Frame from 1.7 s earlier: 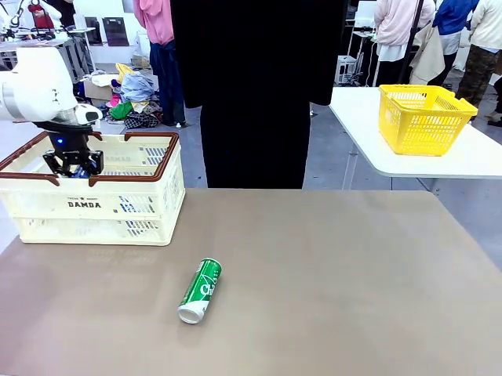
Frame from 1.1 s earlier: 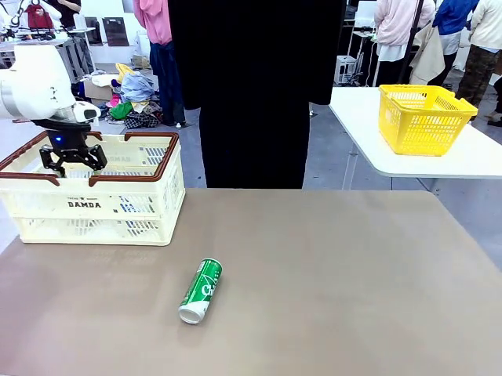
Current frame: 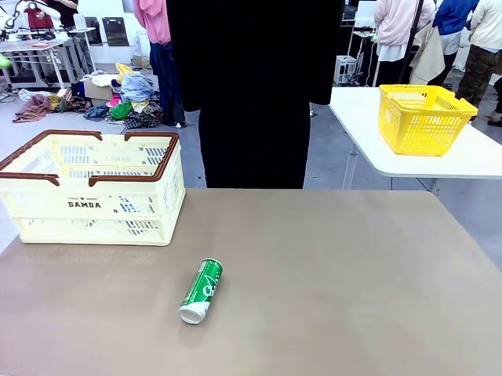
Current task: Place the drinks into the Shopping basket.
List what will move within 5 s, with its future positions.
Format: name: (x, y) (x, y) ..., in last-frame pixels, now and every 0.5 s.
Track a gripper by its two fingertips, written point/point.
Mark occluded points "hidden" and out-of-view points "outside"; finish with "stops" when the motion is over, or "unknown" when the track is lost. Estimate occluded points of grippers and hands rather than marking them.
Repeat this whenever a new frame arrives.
robot's left gripper: (4, 68)/outside outside outside outside outside outside outside outside outside outside (126, 255)/(103, 253)

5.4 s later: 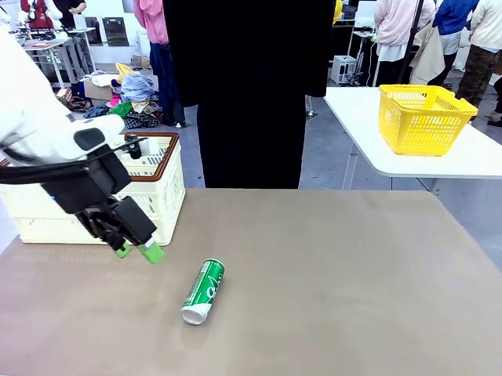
green soda can: (203, 291) (203, 291) (204, 291) (204, 292) (205, 292) (205, 292) (205, 292) (205, 292) (206, 293) (205, 288) (180, 260)
robot's left gripper: (158, 259)/(131, 253) (172, 250)/(138, 244) (206, 288)/(164, 280) (221, 292)/(179, 290) (221, 286)/(181, 284) (225, 292)/(189, 276) (221, 294)/(187, 280) (225, 304)/(192, 288) (220, 303)/(199, 293) (219, 304)/(201, 295) (209, 277)/(185, 270)

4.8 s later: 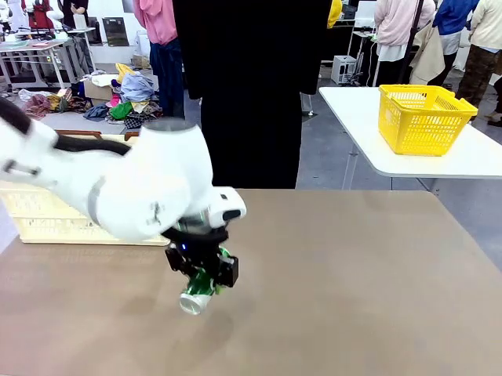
green soda can: (204, 280) (144, 229) (138, 230) (128, 181) (96, 124) (91, 132) (94, 135) (99, 155) (103, 172) (103, 178) (98, 191)
robot's left gripper: (220, 293)/(199, 286) (174, 238)/(147, 233) (165, 236)/(137, 231) (161, 203)/(134, 202) (116, 130)/(95, 134) (108, 139)/(87, 141) (112, 143)/(92, 145) (120, 167)/(102, 168) (117, 182)/(99, 182) (116, 188)/(98, 189) (119, 190)/(98, 190)

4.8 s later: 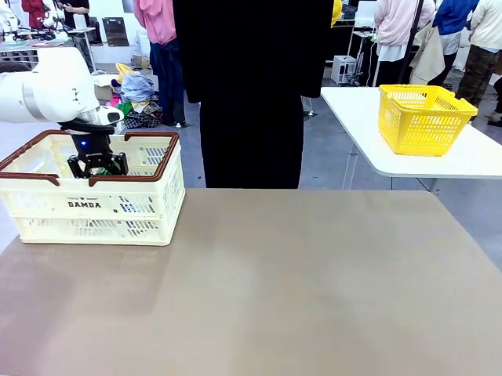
green soda can: (103, 181) (92, 205) (69, 215) (55, 215) (65, 215) (76, 215) (82, 215) (86, 215) (89, 215) stops
robot's left gripper: (117, 190)/(99, 190) (123, 185)/(94, 186) (123, 181)/(92, 182) (105, 151)/(80, 156) outside/(3, 117) outside outside stops

